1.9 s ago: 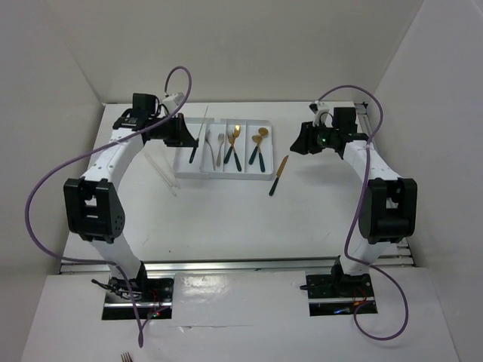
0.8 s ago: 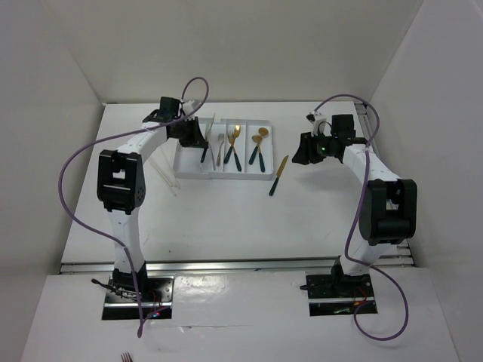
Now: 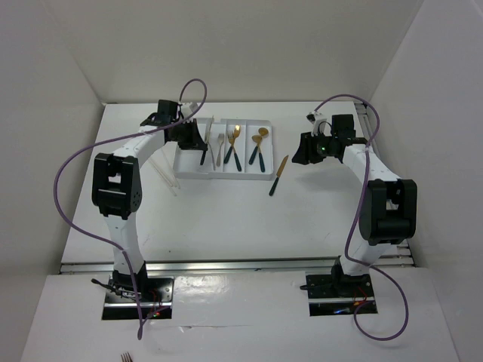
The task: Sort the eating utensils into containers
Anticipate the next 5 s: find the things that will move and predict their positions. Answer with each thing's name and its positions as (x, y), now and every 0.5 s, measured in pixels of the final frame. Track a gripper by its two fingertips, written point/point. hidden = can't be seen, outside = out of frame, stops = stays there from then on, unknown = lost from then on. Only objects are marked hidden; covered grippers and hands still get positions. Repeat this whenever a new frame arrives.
gold knife with dark green handle: (207, 141) (191, 145) stops
gold knife with dark green handle: (278, 176) (278, 176) (278, 176) hidden (278, 176) (278, 176) (283, 175) (280, 168) (238, 129) (199, 122) (200, 133)
robot's left gripper: (206, 149)/(206, 149) (183, 145)/(195, 143) (215, 145)/(224, 147) (261, 187)/(268, 193) (265, 185)/(273, 189) (266, 187)/(274, 191) (272, 191)/(278, 194) (277, 192)/(278, 193) (264, 152)/(265, 153) (172, 147)/(174, 146) (188, 158)/(190, 158)
robot's right gripper: (293, 160)/(299, 158) (293, 160)/(299, 158) (294, 169)/(301, 167) (316, 160)/(326, 159) (325, 166)/(336, 166) (325, 167)/(336, 167) (325, 170)/(336, 170) (326, 170)/(335, 170) (323, 170)/(331, 171) (313, 166)/(320, 166) (311, 165)/(318, 166)

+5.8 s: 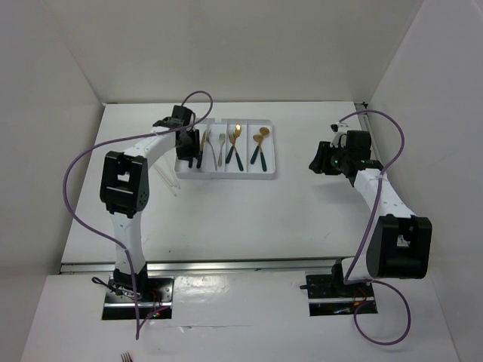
white chopstick: (169, 166) (169, 166) (169, 166) (169, 166) (169, 166) (169, 166) (169, 166) (165, 166) (160, 167) (156, 167) (162, 164)
robot's left gripper: (192, 160)/(200, 159) (153, 146)/(169, 141) (149, 167)/(170, 159) (155, 167)/(175, 161) (156, 163)/(175, 154) (151, 164)/(170, 154) (151, 168)/(170, 159) (149, 172)/(167, 163) (152, 168)/(152, 168) (154, 168)/(154, 168) (161, 163)/(161, 163)

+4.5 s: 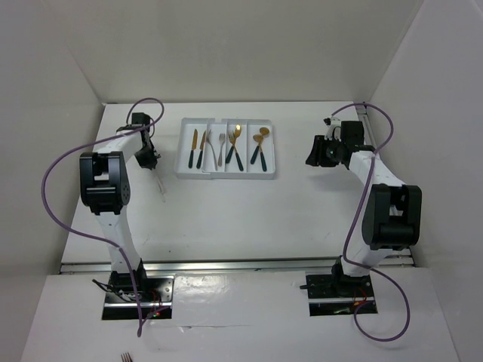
white chopstick: (155, 167) (162, 164) (162, 161) (176, 147) (187, 141) (184, 147) stops
white chopstick: (154, 169) (164, 170) (170, 171) stops
white chopstick: (157, 177) (167, 179) stops
robot's left gripper: (154, 168)/(154, 168) (161, 164)/(161, 164) (161, 162)/(161, 162) (187, 136)/(187, 136) (191, 142)/(191, 142) (182, 147)/(193, 146) (158, 142)/(171, 140) (158, 163)/(169, 160) (161, 163)/(171, 160) (158, 161)/(170, 159) (154, 160)/(167, 157)

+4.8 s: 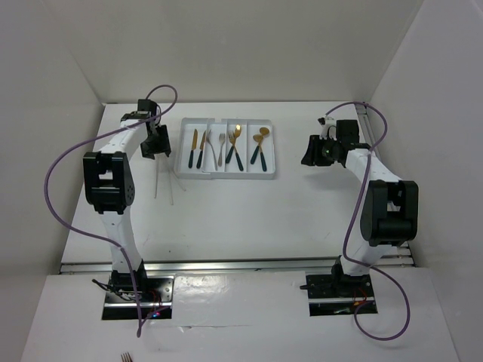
white chopstick: (171, 171) (171, 171) (166, 170) (170, 159) (174, 149) (191, 142) (190, 140) (186, 142) (183, 147) stops
white chopstick: (157, 173) (157, 173) (166, 172) (170, 162) (174, 152) (191, 145) (190, 143) (187, 144) (186, 149) stops
robot's left gripper: (154, 158)/(167, 155) (155, 164)/(170, 161) (166, 161)/(166, 161) (166, 163)/(166, 163) (175, 140)/(175, 140) (195, 133)/(195, 133) (192, 133)/(192, 133) (185, 137)/(187, 136) (178, 143)/(183, 142) (161, 182)/(167, 180) (161, 188)/(167, 187)

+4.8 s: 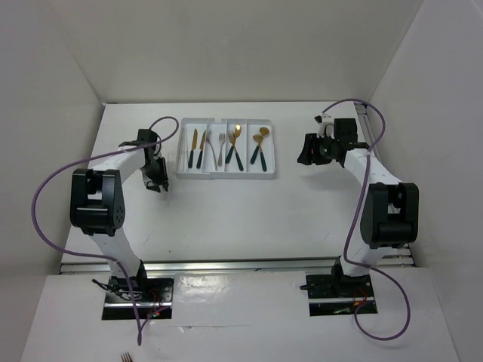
white chopstick: (168, 180) (165, 180) (155, 175) (189, 123) (187, 138) (184, 149) stops
robot's left gripper: (160, 191)/(166, 189) (163, 186)/(163, 186) (153, 181)/(153, 181) (188, 127)/(188, 127) (190, 146)/(190, 146) (184, 158)/(184, 158) (181, 153)/(189, 152) (194, 153)/(198, 153) (191, 153)/(195, 153) (191, 153)/(195, 153) (209, 140)/(216, 141)

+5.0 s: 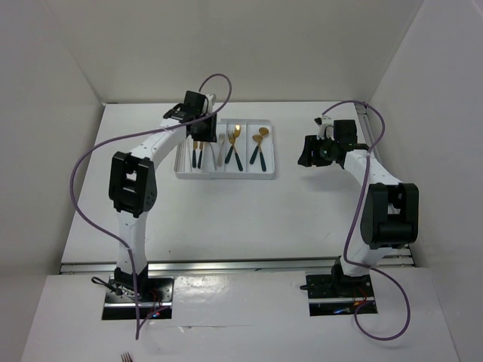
silver fork: (212, 150) (212, 150) (212, 150) (212, 150) (213, 150) (217, 150) (213, 150) (216, 141) (223, 140) (230, 144) (237, 149)
silver fork: (221, 149) (221, 149) (221, 149) (221, 149) (221, 149) (220, 149) (214, 148) (217, 137) (223, 134) (228, 138) (233, 142)
robot's left gripper: (209, 140)/(216, 141) (212, 146)/(220, 147) (208, 151)/(218, 152) (209, 155)/(219, 155) (213, 157)/(223, 158) (218, 156)/(220, 156) (215, 158)/(215, 158) (213, 142)/(214, 142) (229, 141)/(230, 141) (230, 150)/(236, 150) (213, 127)/(221, 126)

